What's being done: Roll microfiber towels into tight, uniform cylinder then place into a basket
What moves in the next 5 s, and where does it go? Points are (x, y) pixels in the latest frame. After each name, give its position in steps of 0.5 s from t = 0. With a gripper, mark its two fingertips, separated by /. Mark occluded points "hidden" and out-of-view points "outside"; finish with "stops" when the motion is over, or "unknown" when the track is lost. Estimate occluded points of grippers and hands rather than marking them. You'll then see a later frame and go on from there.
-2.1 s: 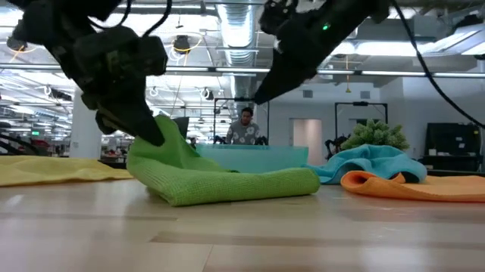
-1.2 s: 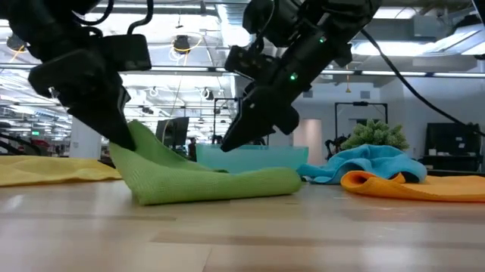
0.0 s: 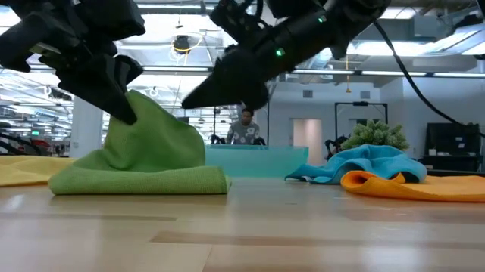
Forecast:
green microfiber towel: (144, 155) (143, 152) (142, 150) (138, 145) (136, 142) (136, 141) (134, 136) (130, 127) (109, 118) (69, 124) (66, 129)
robot's left gripper: (137, 120)/(137, 120) (141, 115)/(141, 115) (145, 106)/(145, 106) (143, 84)/(143, 84) (133, 82)/(133, 82) (135, 78)/(135, 78) (130, 54)/(130, 54) (128, 40)/(128, 40) outside outside outside
robot's right gripper: (182, 103)/(185, 99) (166, 79)/(166, 75) (168, 94)/(164, 93) (171, 139)/(165, 134) (168, 117)/(165, 115) (173, 130)/(173, 130) (189, 90)/(189, 90) (191, 94)/(187, 91) (221, 57)/(216, 60) (224, 57)/(222, 63) (156, 76)/(158, 80)

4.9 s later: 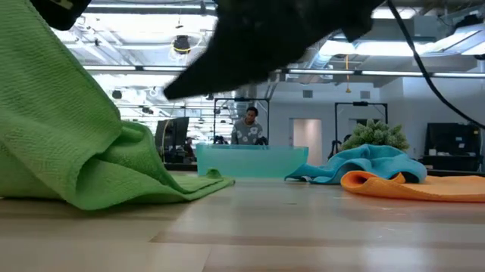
green microfiber towel: (67, 128) (65, 129) (65, 129) (66, 127) (67, 125) (67, 125) (65, 126) (67, 126) (100, 131) (133, 143) (145, 151)
robot's left gripper: outside outside outside outside outside outside outside outside (67, 62)/(67, 62) (126, 86)/(126, 86) (146, 101)/(146, 101)
robot's right gripper: (166, 89)/(167, 92) (156, 78)/(158, 82) (147, 66)/(155, 84) (142, 54)/(150, 72) (121, 104)/(132, 117) (117, 100)/(126, 117) (114, 107)/(119, 118) (122, 101)/(123, 101) (170, 86)/(171, 86) (217, 122)/(217, 123) (235, 154)/(235, 154)

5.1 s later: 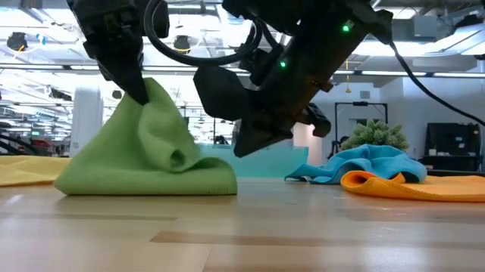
green microfiber towel: (147, 153) (153, 141) (158, 130) (165, 131) (173, 150) (165, 164) (159, 174) stops
robot's left gripper: (146, 103)/(146, 103) (151, 114)/(151, 114) (176, 87)/(174, 87) (183, 25)/(180, 25) (196, 107)/(196, 107) (179, 124)/(181, 123) (166, 130)/(170, 129) (166, 103)/(160, 100) (117, 123)/(95, 125) (109, 102)/(78, 104) (91, 113)/(61, 123)
robot's right gripper: (235, 152)/(235, 152) (239, 144)/(239, 144) (283, 105)/(284, 105) (301, 99)/(301, 99) (300, 99)/(301, 99) (300, 100)/(301, 100) (301, 102)/(302, 101) (328, 96)/(328, 95) (328, 138)/(329, 137) (269, 135)/(269, 134) (297, 83)/(297, 83)

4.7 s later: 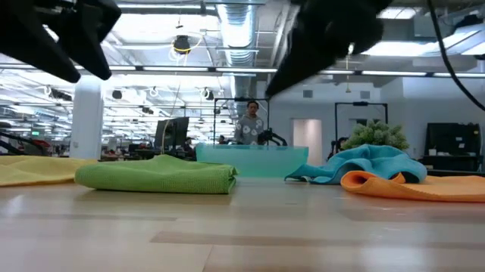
green microfiber towel: (158, 176) (158, 176) (158, 176) (158, 176) (158, 176) (158, 176) (158, 175) (156, 174) (149, 174) (146, 175) (145, 175)
robot's left gripper: (110, 76)/(84, 78) (97, 132)/(67, 147) (106, 152)/(82, 169) (113, 171)/(93, 189) (115, 174)/(96, 191) (118, 175)/(100, 191) (113, 180)/(100, 191) (104, 186)/(103, 186) (97, 171)/(96, 171) (92, 175)/(91, 175) (97, 177)/(97, 176)
robot's right gripper: (266, 92)/(266, 92) (283, 66)/(283, 67) (241, 119)/(240, 116) (208, 149)/(208, 142) (212, 159)/(212, 152) (206, 193)/(206, 181) (211, 190)/(212, 181) (206, 176)/(206, 165) (206, 151)/(205, 144) (207, 149)/(206, 144) (209, 157)/(201, 151)

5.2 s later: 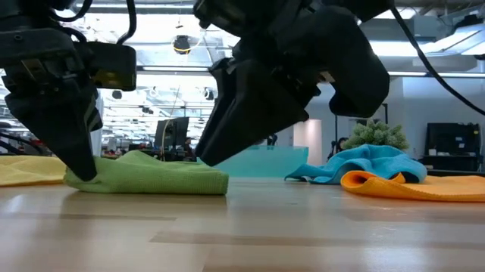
green microfiber towel: (145, 175) (143, 175) (141, 175) (139, 175) (139, 175) (143, 174) (145, 168) (144, 161) (144, 157) (160, 174) (166, 171)
robot's left gripper: (96, 177)/(96, 177) (95, 176)/(95, 176) (94, 176)/(94, 176) (88, 178)/(87, 178) (88, 178)/(88, 178) (86, 176)/(85, 176) (69, 168)/(68, 167) (82, 171)/(81, 170) (65, 177)/(65, 177) (76, 176)/(76, 176) (111, 145)/(110, 143)
robot's right gripper: (209, 162)/(202, 155) (206, 204)/(192, 179) (202, 193)/(197, 173) (208, 171)/(205, 156) (201, 188)/(199, 177) (203, 187)/(203, 186) (191, 146)/(192, 147) (210, 163)/(211, 163) (201, 177)/(202, 178) (200, 199)/(201, 200) (205, 202)/(206, 202)

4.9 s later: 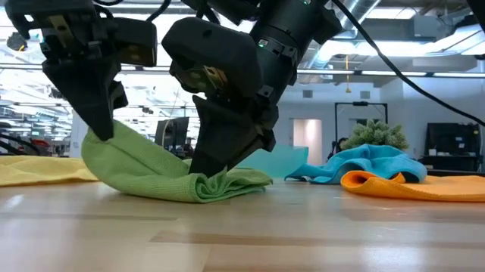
green microfiber towel: (166, 171) (167, 172) (167, 173) (172, 176) (182, 180) (191, 178) (206, 175) (205, 177) (204, 176) (202, 176) (200, 178)
robot's left gripper: (111, 140)/(110, 139) (113, 152)/(107, 150) (116, 106)/(96, 106) (141, 146)/(124, 156) (134, 180)/(113, 188) (134, 184)/(116, 189) (140, 182)/(122, 184) (140, 182)/(122, 184) (137, 183)/(118, 186) (137, 183)/(118, 186) (133, 185)/(115, 188)
robot's right gripper: (205, 201)/(206, 202) (207, 202)/(207, 203) (206, 202)/(207, 202) (206, 202)/(207, 203) (206, 203)/(208, 204) (248, 170)/(249, 170) (255, 164)/(256, 162) (265, 154)/(267, 148) (274, 137)/(265, 125) (256, 160)/(248, 145) (261, 201)/(255, 181)

